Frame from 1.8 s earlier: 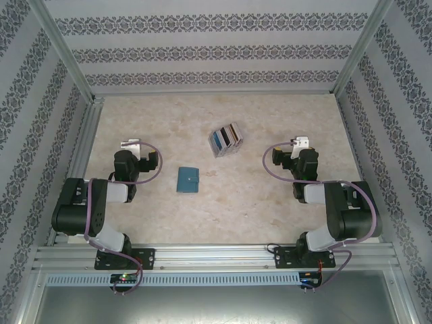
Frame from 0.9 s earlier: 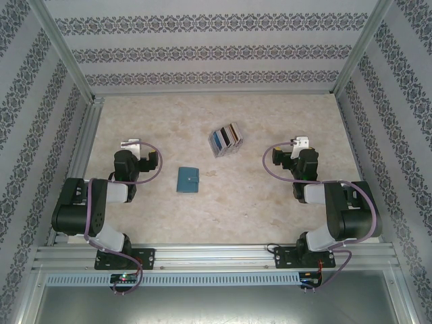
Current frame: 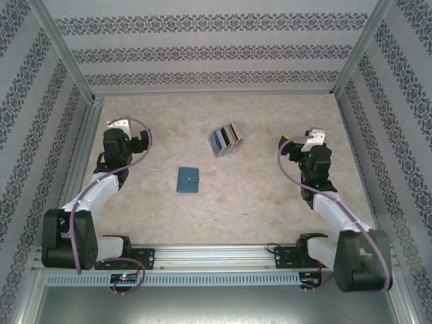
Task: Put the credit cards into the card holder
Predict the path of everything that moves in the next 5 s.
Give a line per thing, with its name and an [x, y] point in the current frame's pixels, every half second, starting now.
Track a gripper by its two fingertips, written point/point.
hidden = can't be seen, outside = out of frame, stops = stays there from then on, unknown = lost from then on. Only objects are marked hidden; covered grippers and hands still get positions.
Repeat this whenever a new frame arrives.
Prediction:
robot's left gripper: [121, 134]/[145, 131] [130, 138]/[153, 133] [141, 148]/[161, 142] [145, 155]/[165, 148] [145, 158]/[165, 151] [144, 159]/[164, 152] [142, 159]/[163, 152] [142, 159]/[163, 152] [142, 159]/[163, 152] [143, 159]/[163, 152] [151, 160]/[168, 152]
robot's right gripper: [286, 136]/[310, 139] [259, 143]/[278, 146] [215, 162]/[236, 157] [196, 177]/[215, 169] [192, 183]/[208, 176] [185, 179]/[195, 175] [186, 182]/[194, 177] [189, 181]/[193, 178] [190, 179]/[191, 179] [194, 175]/[195, 175] [198, 163]/[198, 163]

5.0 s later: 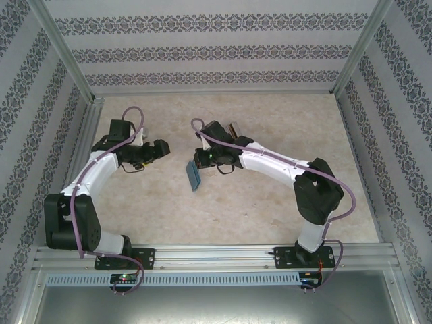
teal card holder wallet: [194, 176] [197, 175] [199, 174] [200, 174] [199, 176] [199, 177] [204, 179] [206, 179] stops
robot's left gripper: [153, 160]/[170, 152] [173, 171]/[186, 163] [176, 171]/[188, 163] [182, 170]/[194, 162] [188, 169]/[198, 163] [193, 164]/[194, 164] [192, 163]/[193, 163] [195, 167]/[195, 167] [194, 167]/[194, 167] [192, 166]/[192, 166] [189, 172]/[190, 172]
robot's right gripper: [197, 161]/[198, 161] [195, 159]/[196, 159] [200, 161]/[201, 161] [201, 162]/[202, 162] [201, 162]/[202, 162] [209, 169]/[209, 169] [226, 182]/[227, 182] [230, 179]/[232, 180] [230, 173]/[236, 174] [221, 166]/[227, 167] [209, 179]/[215, 179]

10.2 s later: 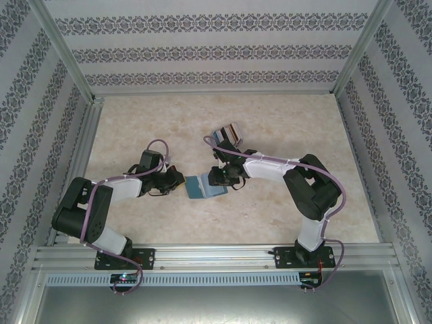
teal card holder wallet: [206, 186] [206, 186] [204, 185] [193, 181] [184, 179] [181, 176] [180, 174] stops
robot's left gripper: [185, 181]/[185, 181] [185, 181]/[185, 181] [185, 181]/[185, 181] [167, 181]/[167, 180] [162, 183]/[163, 183] [168, 188]/[168, 188] [181, 197]/[185, 192] [175, 176]/[179, 172] [175, 187]/[177, 186] [178, 189]/[179, 188] [181, 188]/[182, 187]
robot's right gripper: [213, 182]/[220, 182] [213, 183]/[221, 183] [209, 170]/[216, 170] [210, 165]/[217, 165] [194, 191]/[200, 191] [189, 176]/[195, 177] [189, 166]/[195, 167] [192, 163]/[198, 163] [195, 150]/[201, 150] [216, 134]/[224, 134] [215, 138]/[222, 134]

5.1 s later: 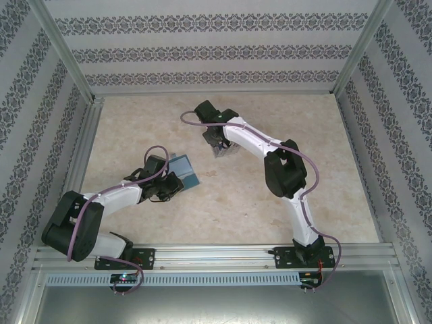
blue credit card: [217, 141] hidden hidden hidden hidden hidden [219, 138] [220, 133] [217, 131] [206, 126] [201, 125]
robot's left gripper: [182, 188]/[183, 187] [183, 186]/[184, 186] [183, 187]/[184, 186] [183, 187]/[184, 186] [184, 188]/[185, 187] [184, 188]/[185, 187] [184, 188]/[185, 187] [183, 187]/[187, 184] [182, 169]/[188, 166] [194, 146]/[197, 141] [193, 131]/[196, 126]
robot's right gripper: [217, 139]/[223, 135] [217, 142]/[224, 137] [218, 143]/[223, 139] [219, 141]/[221, 139] [221, 139]/[221, 139] [221, 138]/[221, 138] [222, 134]/[223, 134] [224, 131]/[224, 131] [221, 131]/[221, 131] [213, 125]/[213, 125] [210, 122]/[210, 122]

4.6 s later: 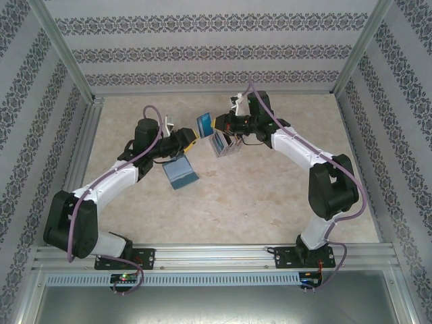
blue credit card: [205, 125] [200, 125] [196, 126] [195, 127] [196, 130] [198, 132] [174, 161] [177, 180] [187, 176] [188, 162] [184, 155]
robot's left gripper: [195, 141]/[199, 136] [192, 131]/[195, 126] [195, 125]/[195, 125] [197, 127]/[197, 127] [198, 129]/[198, 129] [198, 129]/[199, 127] [164, 146]/[170, 142] [155, 152]/[160, 148] [160, 160]/[164, 155] [160, 170]/[164, 166] [161, 171]/[163, 170]
robot's right gripper: [212, 125]/[212, 126] [209, 122]/[210, 122] [203, 129]/[203, 129] [202, 126]/[205, 129] [205, 128]/[208, 132] [201, 133]/[201, 133] [185, 168]/[186, 168] [171, 180]/[171, 180] [196, 179]/[196, 179] [188, 159]/[189, 159] [187, 159]/[187, 159]

